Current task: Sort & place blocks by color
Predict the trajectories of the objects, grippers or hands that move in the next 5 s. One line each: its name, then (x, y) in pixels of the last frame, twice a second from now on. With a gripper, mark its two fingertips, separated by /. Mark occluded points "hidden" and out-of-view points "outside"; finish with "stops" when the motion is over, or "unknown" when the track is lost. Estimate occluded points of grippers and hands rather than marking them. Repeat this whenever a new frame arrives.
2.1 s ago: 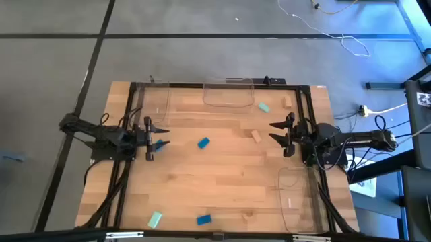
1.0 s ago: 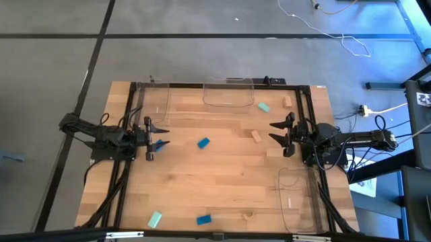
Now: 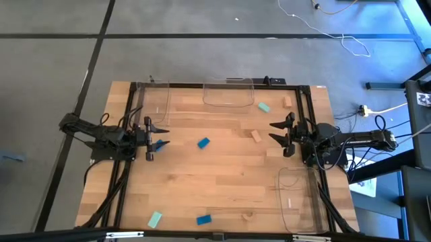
robot's left gripper: (169, 132)/(170, 141) (169, 132)/(170, 141) (163, 121)/(164, 131) (162, 125)/(165, 133) (157, 143)/(160, 150) (157, 144)/(160, 151) (162, 148)/(169, 153) (162, 144)/(168, 149) (155, 139)/(161, 145) stops

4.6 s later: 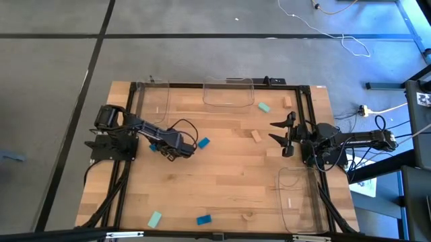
blue rectangular block: (156, 146) (156, 147) (156, 148) (165, 148) (178, 141) (180, 121) (168, 101) (154, 93) (159, 98) (160, 97) (162, 95)
robot's left gripper: (154, 140)/(160, 146) (155, 141)/(161, 146) (158, 144)/(162, 148) (167, 145)/(170, 149) (183, 135)/(186, 139) (187, 114)/(191, 118) (167, 89)/(171, 93) (156, 90)/(161, 92) (159, 94)/(164, 96) (158, 94)/(164, 96) (164, 87)/(170, 90)
robot's right gripper: (268, 134)/(270, 124) (268, 134)/(270, 124) (268, 134)/(270, 124) (268, 132)/(270, 122) (269, 131)/(271, 122) (274, 126)/(277, 117) (269, 121)/(273, 112) (265, 122)/(269, 114) stops

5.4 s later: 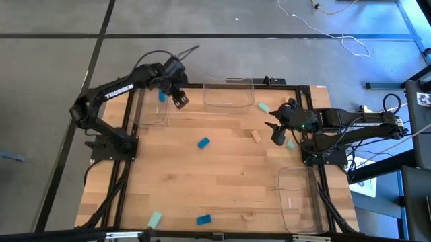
robot's left gripper: (181, 92)/(184, 97) (193, 119)/(195, 126) (192, 125)/(194, 132) stops
robot's right gripper: (265, 122)/(269, 113) (263, 126)/(267, 118) (269, 114)/(276, 110) (268, 109)/(275, 105) (263, 108)/(269, 103) (264, 108)/(270, 103) (268, 113)/(273, 107) (263, 121)/(269, 115) (259, 136)/(265, 130) (254, 138)/(260, 133) (251, 136)/(258, 131)

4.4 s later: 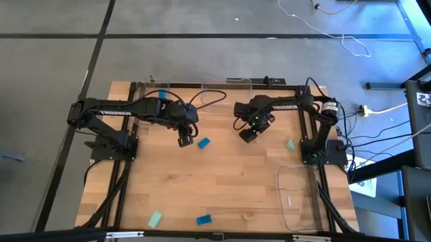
natural wood rectangular block: (256, 136) (256, 136) (256, 136) (256, 136) (256, 136) hidden hidden hidden hidden hidden (233, 102)
robot's right gripper: (254, 138)/(260, 133) (251, 136)/(258, 131) (251, 136)/(258, 132) (254, 139)/(261, 135) (255, 140)/(260, 136) (255, 138)/(259, 135) (242, 120)/(245, 117) (235, 93)/(239, 90) (233, 98)/(236, 96) (232, 101)/(238, 96) (232, 107)/(237, 102)

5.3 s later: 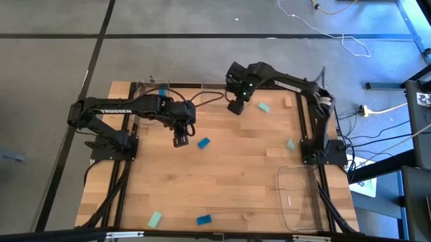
robot's left gripper: (187, 126)/(188, 133) (188, 131)/(191, 137) (196, 133)/(201, 137) (199, 141)/(203, 146) (201, 140)/(204, 146) (202, 141)/(205, 146) (203, 141)/(206, 145) (202, 143)/(205, 147) (202, 143)/(205, 147) (200, 144)/(203, 147) (200, 140)/(204, 146)
robot's right gripper: (233, 110)/(237, 103) (243, 110)/(246, 100) (257, 112)/(258, 101) (258, 119)/(257, 108) (257, 119)/(257, 108) (258, 119)/(257, 108) (258, 119)/(258, 108) (260, 124)/(258, 113) stops

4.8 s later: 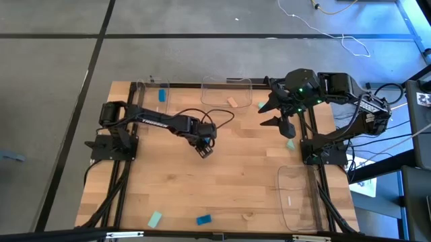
blue rectangular block: (203, 143) hidden hidden hidden hidden hidden hidden hidden hidden (162, 97) (161, 100)
robot's left gripper: (200, 142)/(203, 146) (200, 138)/(204, 144) (202, 140)/(206, 146) (201, 141)/(206, 147) (201, 141)/(206, 147) (202, 144)/(205, 148) (214, 145)/(216, 149) (209, 122)/(211, 127) (189, 93)/(192, 97) (167, 93)/(171, 96) (162, 100)/(166, 103)

